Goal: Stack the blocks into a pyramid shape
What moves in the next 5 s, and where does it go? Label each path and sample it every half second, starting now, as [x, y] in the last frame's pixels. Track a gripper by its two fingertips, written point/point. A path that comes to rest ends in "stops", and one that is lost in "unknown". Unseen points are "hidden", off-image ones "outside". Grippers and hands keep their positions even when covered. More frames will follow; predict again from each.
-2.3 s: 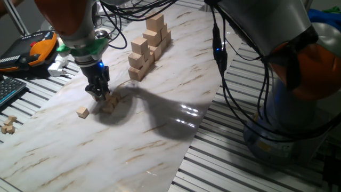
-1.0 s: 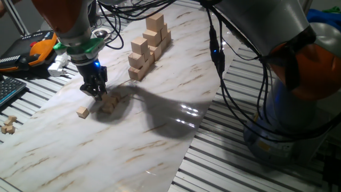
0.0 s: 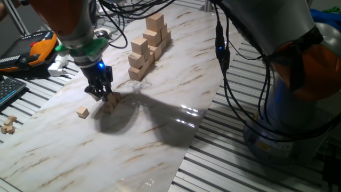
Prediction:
gripper: [105, 100]/[109, 94] [105, 101]/[109, 96] [105, 101]/[109, 96] [105, 101]/[109, 96] [105, 102]/[109, 97] [104, 102]/[109, 96] [102, 103]/[109, 94] [95, 102]/[104, 93] [89, 105]/[102, 93] [92, 103]/[104, 91] [93, 102]/[103, 93]

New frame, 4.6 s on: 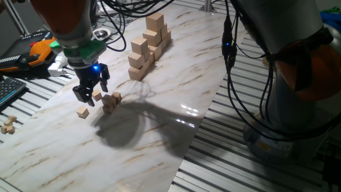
small wooden cube: [83, 112] [83, 112] [83, 112] [83, 112] [83, 112] [83, 112] [83, 112] [83, 108] [87, 97] [92, 90] [100, 83]
gripper: [92, 103]/[104, 91] [94, 102]/[103, 93] [79, 109]/[91, 97] [74, 109]/[85, 97] [73, 114]/[85, 102] [76, 115]/[84, 106] [78, 113]/[83, 108] [79, 108]/[83, 103] [84, 96]/[88, 91] [88, 90]/[92, 86] [95, 84]/[100, 79]

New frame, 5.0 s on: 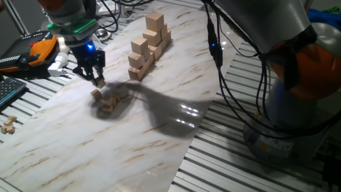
small wooden cube: [100, 83] [106, 82] [108, 83] [108, 84] [108, 85] [108, 86] [108, 86] [108, 86] [109, 88] stops
gripper: [98, 83]/[103, 78] [103, 82]/[109, 78] [102, 86]/[109, 83] [103, 85]/[110, 82] [103, 84]/[111, 82] [103, 85]/[110, 84] [104, 84]/[111, 84] [105, 84]/[112, 85] [105, 87]/[112, 89] stops

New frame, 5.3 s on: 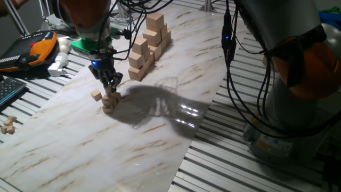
gripper: [107, 87]/[113, 90] [106, 89]/[112, 92] [107, 90]/[113, 92] [108, 91]/[114, 94] [108, 92]/[114, 94] [108, 93]/[114, 95] [107, 93]/[116, 96] [103, 90]/[114, 94] [97, 87]/[111, 93] [89, 84]/[103, 90] [84, 83]/[98, 89]

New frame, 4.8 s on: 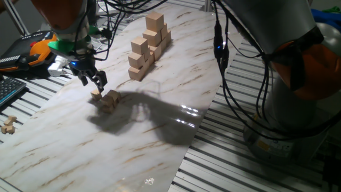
small wooden cube: [96, 95] [96, 95] [96, 95] [96, 95] [95, 95] [94, 95] [92, 95] [90, 89] [92, 87] [93, 87] [95, 90]
gripper: [86, 83]/[100, 89] [83, 83]/[97, 90] [84, 85]/[97, 92] [86, 86]/[98, 94] [89, 91]/[98, 96] [91, 91]/[99, 96] [91, 92]/[97, 95] [87, 87]/[93, 89] [88, 85]/[96, 86] [89, 86]/[97, 86] [91, 88]/[99, 87]

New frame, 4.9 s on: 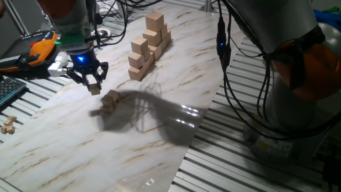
small wooden cube: [95, 90] [96, 90] [99, 88] [101, 88] [103, 88] [105, 88] [106, 89] stops
gripper: [90, 88]/[99, 87] [91, 88]/[99, 86] [94, 88]/[102, 85] [97, 88]/[104, 84] [99, 89]/[105, 84] [101, 91]/[106, 86] [103, 92]/[108, 86] [104, 93]/[108, 88] stops

